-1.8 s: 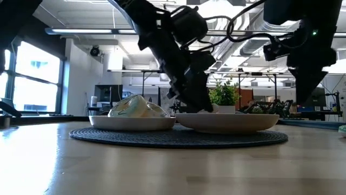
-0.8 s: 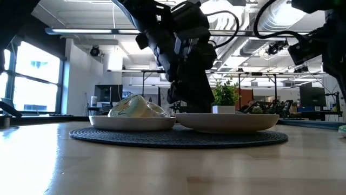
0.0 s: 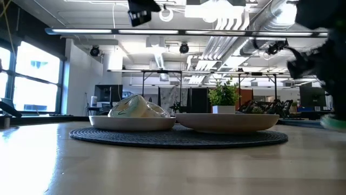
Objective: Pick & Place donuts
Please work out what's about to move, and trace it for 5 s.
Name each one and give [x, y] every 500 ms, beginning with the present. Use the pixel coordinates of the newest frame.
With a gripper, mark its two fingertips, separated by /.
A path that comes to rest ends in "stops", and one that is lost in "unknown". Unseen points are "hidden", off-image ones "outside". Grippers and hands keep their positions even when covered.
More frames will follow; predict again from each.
green frosted donut: [335, 123] [227, 79] [240, 111] [250, 107] [250, 92] [249, 93] [249, 93] [248, 99] [247, 107] hidden hidden
robot's left gripper: [158, 11]/outside outside [135, 1]/outside [133, 6]/outside [144, 25]/[145, 17] [206, 62]/[211, 57] [238, 74]/[246, 70] [233, 90]/[241, 88] [228, 98]/[235, 96] [206, 54]/[210, 47] outside
robot's right gripper: [342, 129]/[343, 129] [225, 81]/[226, 81] [238, 114]/[239, 115] [249, 117]/[249, 118] [248, 95]/[251, 99] [248, 96]/[250, 99] [247, 95]/[250, 99] [243, 90]/[245, 95] [248, 93]/[250, 97] [257, 96]/[258, 100] [253, 93]/[255, 98]

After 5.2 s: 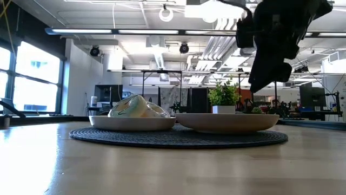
cream white donut: hidden hidden hidden hidden hidden [66, 106] [188, 82] [203, 103] [207, 106] hidden hidden
robot's left gripper: outside [63, 62]/[50, 47] [28, 65]/[0, 44] [15, 101]/outside [0, 142]/outside [94, 84]/[92, 84] [189, 77]/[189, 77] [203, 105]/[203, 105] [205, 105]/[205, 105] [203, 105]/[205, 104] [208, 105]/[209, 104]
robot's right gripper: [250, 83]/[251, 91] [249, 31]/[242, 44] [257, 28]/[245, 41] [251, 32]/[241, 43] [250, 31]/[240, 43] [240, 35]/[233, 44] [291, 51]/[277, 66] [301, 69]/[286, 81] stops

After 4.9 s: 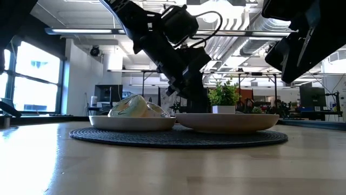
yellow frosted donut: hidden hidden hidden hidden hidden hidden hidden hidden [231, 91] [203, 101] [183, 102]
robot's left gripper: [207, 105]/[209, 105] [210, 73]/[211, 71] [166, 47]/[166, 46] [106, 38]/[106, 36] [106, 43]/[106, 41] [108, 41]/[108, 40] stops
robot's right gripper: [300, 69]/[286, 81] [273, 72]/[264, 80] [278, 64]/[271, 71] [260, 30]/[250, 45] outside/[267, 33] outside outside outside outside [179, 84]/[179, 84] [188, 109]/[188, 109]

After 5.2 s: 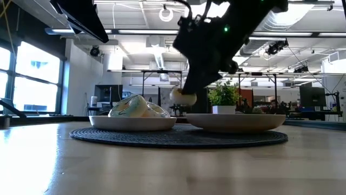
yellow frosted donut: [183, 97] [207, 100] [207, 107] hidden hidden hidden hidden hidden hidden hidden hidden
robot's left gripper: [108, 40]/[107, 38] [108, 40]/[107, 38] [108, 40]/[107, 38] [109, 39]/[108, 37] [94, 11]/[93, 9] [80, 9]/[78, 6] [71, 1]/outside [72, 4]/[70, 1] [78, 21]/[77, 19] [84, 35]/[84, 34] [84, 39]/[84, 38]
robot's right gripper: [184, 96]/[185, 96] [207, 97]/[208, 97] [207, 104]/[208, 104] [208, 108]/[211, 106] [222, 26]/[223, 28] [264, 11]/[260, 14] [269, 13]/[266, 16] [274, 9]/[270, 12] [270, 16]/[267, 18] [268, 20]/[264, 21] [261, 36]/[259, 37]

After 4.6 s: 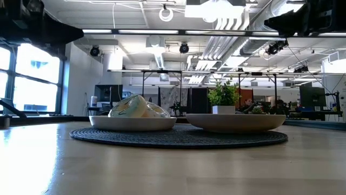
robot's left gripper: [84, 35]/[83, 34] [84, 39]/[84, 38] [83, 33]/[82, 32] [90, 36]/[89, 35] [94, 52]/[94, 51] stops
robot's right gripper: [268, 21]/[265, 22] [259, 39]/[258, 40] [259, 44]/[257, 45] [258, 60]/[257, 61] [258, 68]/[258, 69] [259, 71]/[259, 73] stops

